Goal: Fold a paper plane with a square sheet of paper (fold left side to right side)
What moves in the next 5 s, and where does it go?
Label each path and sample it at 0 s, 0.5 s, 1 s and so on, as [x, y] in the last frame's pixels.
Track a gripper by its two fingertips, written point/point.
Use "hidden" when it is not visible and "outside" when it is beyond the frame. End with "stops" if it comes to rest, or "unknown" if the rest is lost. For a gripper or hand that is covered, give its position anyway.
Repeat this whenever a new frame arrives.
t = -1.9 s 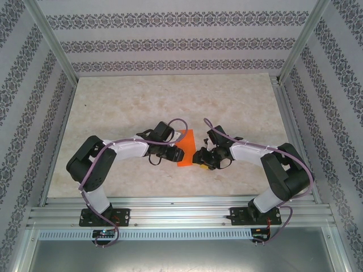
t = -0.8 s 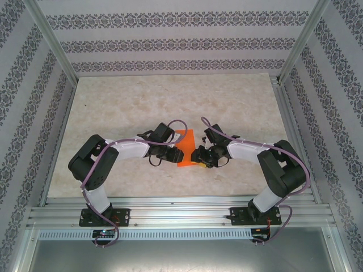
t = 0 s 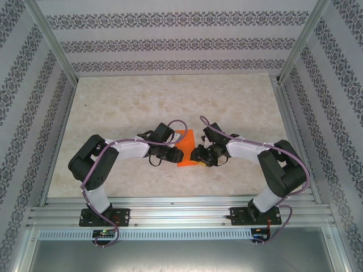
robot's left gripper: [176, 157]/[182, 159] [176, 157]/[182, 159] [176, 157]/[182, 159] [172, 153]/[180, 157] [184, 159]/[191, 166] [185, 160]/[193, 169] [185, 159]/[193, 167] [189, 160]/[190, 161] [189, 160]/[189, 160] [183, 157]/[183, 157] [180, 153]/[180, 153]
robot's right gripper: [191, 161]/[198, 164] [191, 161]/[198, 164] [190, 160]/[196, 162] [187, 155]/[191, 158] [186, 152]/[190, 155] [185, 144]/[189, 148] [185, 143]/[189, 147] [185, 143]/[189, 147] [187, 145]/[192, 149] [195, 146]/[199, 149] [195, 159]/[195, 159]

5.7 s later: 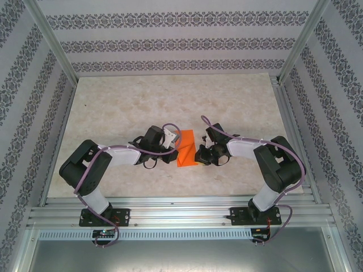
robot's right gripper: [195, 162]/[196, 162] [195, 162]/[195, 162] [194, 162]/[195, 163] [194, 162]/[195, 163] [194, 162]/[195, 163] [194, 162]/[195, 163] [194, 162]/[195, 163] [193, 162]/[195, 163] [193, 159]/[196, 160] [184, 152]/[185, 152] [182, 153]/[183, 153]

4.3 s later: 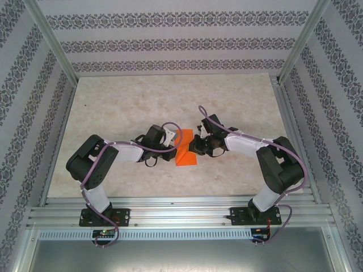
robot's left gripper: [176, 152]/[176, 153] [176, 152]/[176, 153] [176, 152]/[176, 152] [176, 152]/[176, 152] [175, 152]/[176, 152] [175, 150]/[175, 150] [174, 150]/[175, 150] [173, 152]/[176, 154] [176, 160]/[179, 161] [175, 158]/[177, 159] [178, 155]/[179, 155]
robot's right gripper: [189, 151]/[189, 152] [183, 153]/[183, 153] stops

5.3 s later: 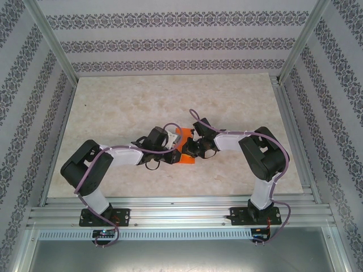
robot's left gripper: [180, 157]/[181, 158] [179, 159]/[180, 160] [180, 159]/[180, 160] [181, 159]/[181, 159] [181, 159]/[181, 159] [181, 159]/[181, 159] [181, 159]/[181, 159] [176, 164]/[176, 164] [176, 160]/[176, 160] [180, 160]/[180, 160] [180, 160]/[180, 160]
robot's right gripper: [182, 154]/[183, 154] [183, 153]/[184, 154] [189, 148]/[191, 148] [184, 152]/[186, 152] [191, 146]/[192, 147] [195, 138]/[196, 138] [185, 146]/[187, 147] [186, 146]/[187, 146] [185, 146]/[187, 146] [185, 145]/[187, 146] [185, 149]/[186, 149]

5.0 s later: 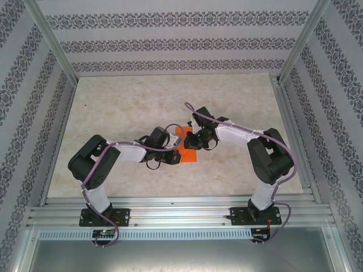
orange folded paper: [185, 144] [185, 144] [185, 145] [185, 145] [184, 145] [184, 146] [184, 146] [184, 146] [184, 142] [186, 117] [180, 112]
robot's left gripper: [180, 160]/[180, 160] [180, 160]/[180, 161] [180, 161]/[180, 161] [178, 161]/[179, 162] [174, 153]/[178, 154] [176, 157]/[178, 157] [175, 158]/[176, 158] [175, 158]/[176, 158] [173, 157]/[176, 158] [152, 129]/[163, 131] [159, 125]/[163, 130]
robot's right gripper: [185, 148]/[186, 148] [182, 156]/[183, 156] [190, 149]/[190, 150] [199, 140]/[202, 141] [192, 143]/[198, 146] [190, 144]/[196, 148] [189, 145]/[195, 148] [187, 145]/[191, 149] [188, 146]/[188, 146] [193, 122]/[193, 122] [180, 114]/[180, 114]

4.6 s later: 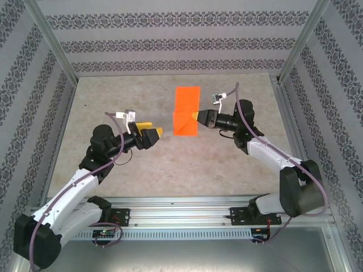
orange folded paper: [187, 111] [179, 113] [171, 114] [170, 115] [177, 130] [179, 139] [177, 141] [174, 143] [177, 142] [179, 142] [180, 142]
robot's left gripper: [152, 125]/[162, 129] [160, 126]/[163, 131] [163, 130]/[163, 130] [164, 137]/[165, 137] [171, 141]/[171, 142] [177, 150]/[184, 155] [156, 140]/[170, 140] [145, 147]/[158, 142] [151, 148]/[163, 144] [160, 146]/[169, 142] [165, 144]/[174, 141]
robot's right gripper: [192, 116]/[192, 116] [178, 116]/[178, 116] [182, 116]/[182, 116] [228, 117]/[236, 119] [236, 128]/[245, 130] [240, 134]/[250, 136] [206, 140]/[214, 142] [183, 138]/[188, 140] [181, 138]/[186, 140] [185, 137]/[189, 138] [184, 137]/[189, 139]

